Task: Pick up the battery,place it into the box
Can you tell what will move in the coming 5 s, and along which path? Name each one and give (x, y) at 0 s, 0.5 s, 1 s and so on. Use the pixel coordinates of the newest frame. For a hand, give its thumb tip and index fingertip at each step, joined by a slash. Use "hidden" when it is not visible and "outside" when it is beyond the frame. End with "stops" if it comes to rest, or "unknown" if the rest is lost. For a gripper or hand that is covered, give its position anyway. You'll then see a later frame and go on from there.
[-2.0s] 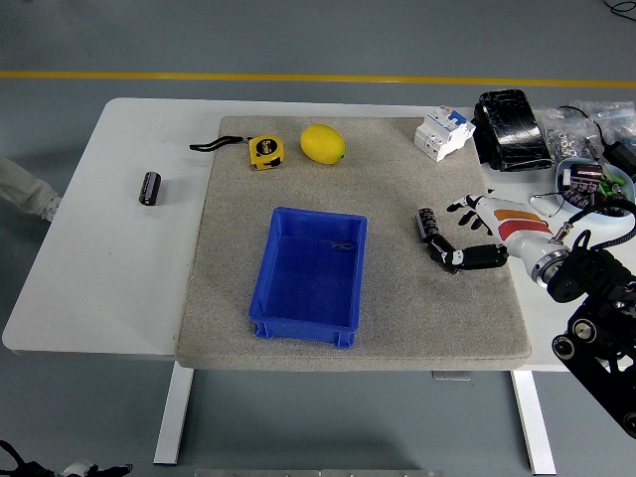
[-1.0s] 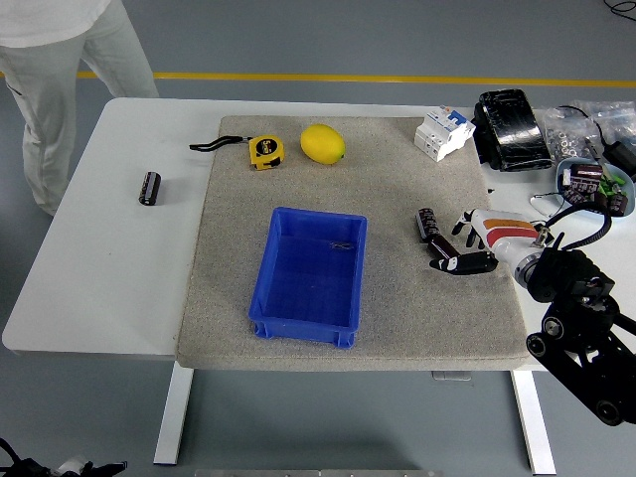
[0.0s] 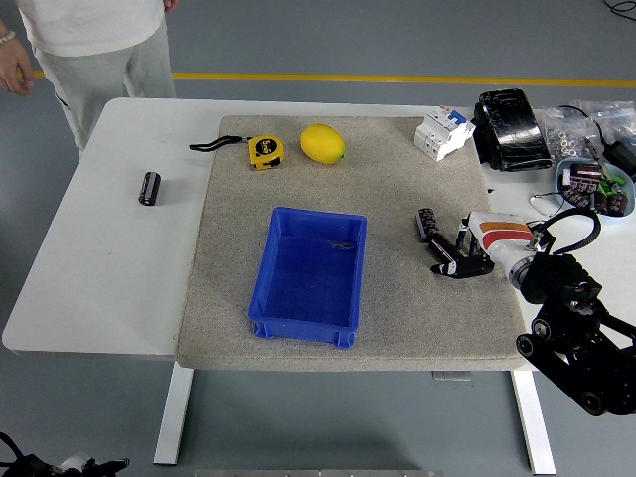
black cylindrical battery: (444, 251) (452, 246) (455, 245) (459, 239) (451, 227) (399, 211) (325, 242) hidden (334, 297) (336, 297) (340, 298)
right robot hand: (430, 268)/(458, 247) (436, 255)/(459, 240) (444, 256)/(456, 236) (453, 249)/(453, 229) (448, 238)/(442, 217) (401, 224)/(389, 202) (334, 253)/(312, 232) (317, 301)/(294, 263) (343, 255)/(309, 180) (405, 233)/(395, 177) (414, 252)/(405, 201)
left robot hand: (129, 461)/(119, 475) (131, 459)/(119, 475) (131, 459)/(119, 475) (130, 459)/(118, 475) (126, 461)/(115, 475) (121, 462)/(110, 475) (118, 457)/(103, 473) (117, 455)/(101, 472) (118, 459)/(105, 475) (126, 457)/(111, 473) (128, 457)/(114, 473)
human hand on the left: (32, 85)/(25, 95) (33, 87)/(27, 97) (33, 87)/(28, 97) (36, 90)/(30, 98) (38, 93)/(32, 101) (40, 90)/(34, 101) (41, 77)/(31, 80) (40, 72)/(30, 73) (38, 65)/(31, 68) (12, 15)/(4, 20) outside

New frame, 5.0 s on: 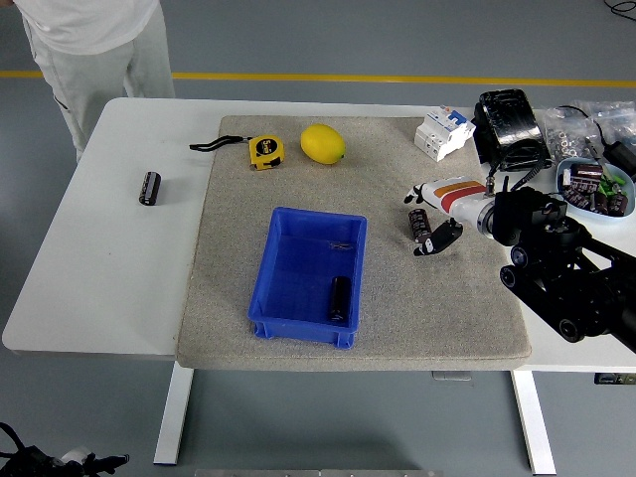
black cylindrical battery: (420, 226) (420, 226) (424, 221) (375, 210) (325, 247) (286, 292) (279, 290) (286, 292) (308, 297) (306, 298) (300, 297)
right robot hand: (414, 252)/(405, 201) (416, 247)/(414, 208) (422, 240)/(419, 203) (377, 232)/(368, 191) (346, 252)/(325, 199) (345, 256)/(310, 175) (436, 135)/(448, 44) (603, 152)/(577, 102) (603, 221)/(562, 177) (603, 244)/(556, 203) (606, 238)/(560, 199)
human hand on the right: outside outside outside (87, 13)/(96, 20) (56, 20)/(67, 28) outside outside outside outside outside outside

